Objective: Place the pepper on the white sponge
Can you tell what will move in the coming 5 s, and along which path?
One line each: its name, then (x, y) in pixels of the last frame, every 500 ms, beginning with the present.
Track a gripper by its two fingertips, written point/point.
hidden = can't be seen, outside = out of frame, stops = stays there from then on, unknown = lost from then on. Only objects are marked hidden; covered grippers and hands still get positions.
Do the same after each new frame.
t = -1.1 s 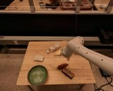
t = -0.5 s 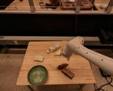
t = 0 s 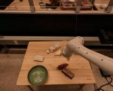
dark red pepper: (63, 66) (63, 66) (63, 66) (63, 66) (63, 66) (63, 66) (63, 66) (62, 66) (60, 65) (56, 61) (49, 55)
robot's right gripper: (67, 59)/(55, 55) (67, 59)/(55, 55) (67, 59)/(55, 55) (68, 61)/(57, 56) (69, 66)/(59, 59) (68, 67)/(59, 60) (67, 67)/(60, 61) (64, 65)/(62, 64) (61, 62)/(60, 62) (56, 59)/(55, 58) (49, 53)/(48, 52)

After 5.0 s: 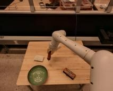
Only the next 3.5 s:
dark red pepper: (49, 55) (44, 56) (40, 57) (37, 58) (37, 57) stops
robot's right gripper: (49, 53)/(48, 52) (42, 52)/(42, 51) (38, 54)/(37, 54) (37, 54)/(36, 54) (38, 54)/(37, 54) (39, 54)/(37, 53) (42, 56)/(35, 52) (43, 57)/(33, 52)

